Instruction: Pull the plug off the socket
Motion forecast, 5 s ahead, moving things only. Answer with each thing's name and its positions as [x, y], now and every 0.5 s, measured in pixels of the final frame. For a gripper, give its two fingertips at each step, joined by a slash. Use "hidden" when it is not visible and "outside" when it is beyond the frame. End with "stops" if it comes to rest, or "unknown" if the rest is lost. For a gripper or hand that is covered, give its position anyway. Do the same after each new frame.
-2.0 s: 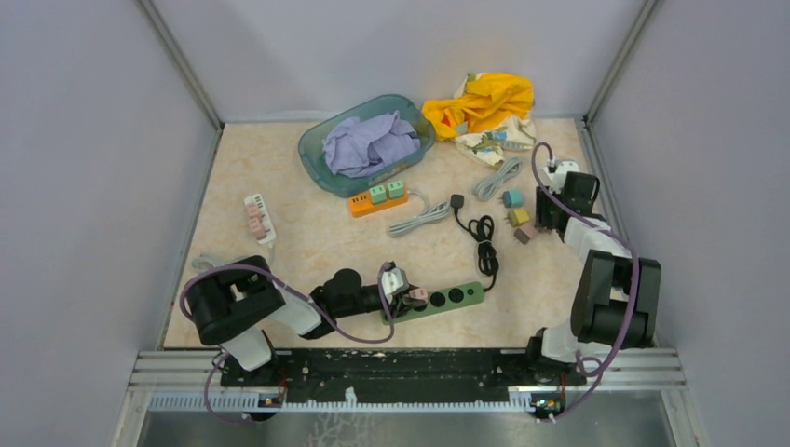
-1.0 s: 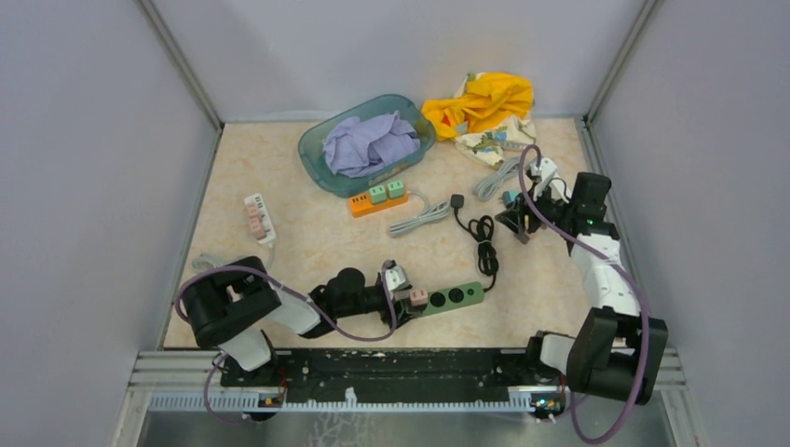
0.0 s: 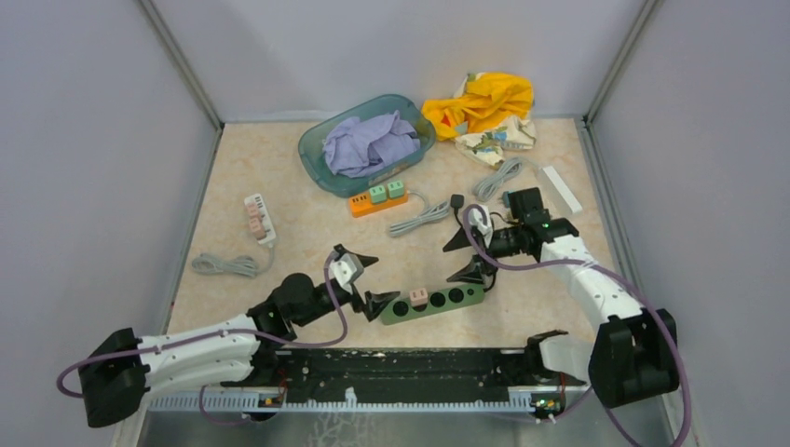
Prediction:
robot's left gripper: [379, 259]/[399, 290] [358, 259]/[382, 282] [353, 267]/[377, 288] [353, 267]/[377, 288] [353, 267]/[377, 288] [353, 268]/[377, 289] [363, 274]/[382, 300] [387, 292]/[397, 325] [399, 299]/[405, 319] [402, 301]/[407, 318] [405, 299]/[410, 317]
robot's right gripper: [446, 278]/[442, 251] [432, 304]/[422, 276] [424, 310]/[413, 281] [419, 314]/[408, 286] [417, 316]/[405, 288] [414, 315]/[405, 288] [416, 303]/[413, 295] [416, 302]/[414, 294] [417, 302]/[414, 294] stops

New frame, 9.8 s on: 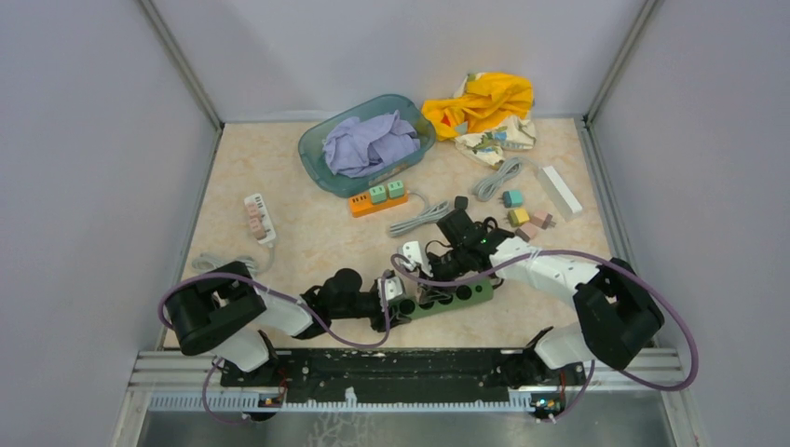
pink plug adapter: [425, 294] [421, 296] [420, 297] [420, 298] [420, 298] [422, 297] [424, 295] [427, 291] [424, 281] [460, 230] [503, 210]
robot's right gripper: [419, 299]/[417, 291] [417, 302]/[415, 293] [414, 303]/[412, 295] [414, 302]/[412, 294] [414, 304]/[412, 296] [419, 299]/[417, 290] [415, 302]/[414, 294] [416, 300]/[413, 291] [415, 288]/[413, 280] [453, 240]/[455, 232] [496, 203]/[502, 199]

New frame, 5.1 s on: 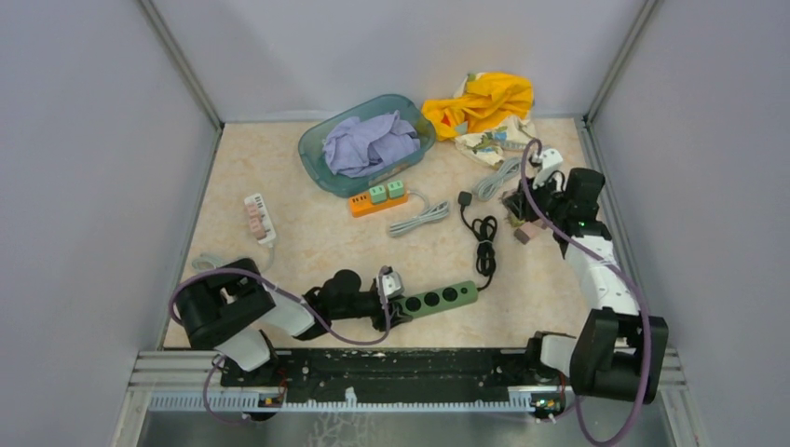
pink plug adapter: [512, 207] [540, 222] [539, 233] [543, 242] stops
green power strip: [427, 301] [423, 301] [421, 301] [420, 301] [419, 300] [415, 296] [409, 281] [398, 266] [386, 252] [381, 244] [384, 243]
robot's left gripper: [407, 300]/[412, 315] [401, 300]/[407, 316] [400, 301]/[405, 317] [399, 301]/[405, 317] [398, 301]/[404, 317] [393, 298]/[400, 314] [385, 286]/[394, 300] [372, 270]/[384, 282] [357, 258]/[371, 268] stops
robot's right gripper: [506, 199]/[514, 196] [535, 205]/[543, 206] [536, 201]/[557, 207] [521, 191]/[540, 189] [491, 210]/[503, 198] [476, 226]/[485, 209] stops

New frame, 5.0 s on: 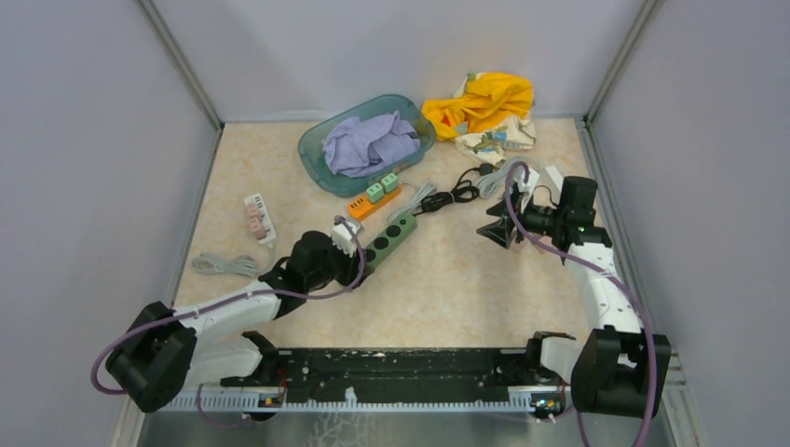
green power strip: [384, 243] [400, 259] [403, 256] [397, 250] [392, 245] [388, 245] stops
robot's left gripper: [361, 259]/[374, 268] [383, 265]/[393, 276] [382, 262]/[392, 273] [375, 257]/[387, 267] [371, 251]/[383, 261] [361, 249]/[377, 260] [353, 240]/[377, 253] [331, 223]/[360, 232] [326, 222]/[355, 226] [329, 208]/[357, 215] [311, 214]/[342, 227]
robot's right gripper: [476, 229]/[485, 212] [476, 229]/[484, 212] [476, 229]/[484, 212] [476, 230]/[484, 213] [476, 230]/[484, 213] [476, 230]/[485, 213] [476, 230]/[485, 213] [476, 230]/[485, 213] [476, 230]/[485, 213] [516, 195]/[544, 178] [554, 183]/[581, 176]

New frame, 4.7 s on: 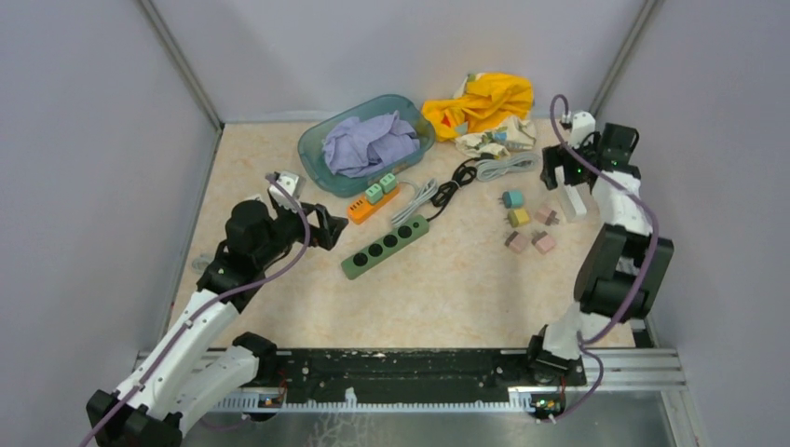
plain white power strip: [569, 193] [573, 192] [550, 197] hidden hidden [501, 209] stops
robot's left gripper: [315, 205]/[346, 218] [311, 215]/[342, 228] [311, 216]/[342, 228] [310, 215]/[341, 228] [310, 216]/[341, 228] [312, 216]/[343, 229] [318, 220]/[347, 233] [292, 212]/[322, 212] [256, 213]/[284, 199] [239, 226]/[270, 211] [236, 233]/[267, 217]
robot's right gripper: [542, 177]/[573, 166] [560, 198]/[571, 195] [550, 193]/[557, 185] [517, 190]/[522, 182] [488, 204]/[501, 186] [494, 195]/[513, 178] [463, 198]/[476, 178] [457, 211]/[466, 188] stops

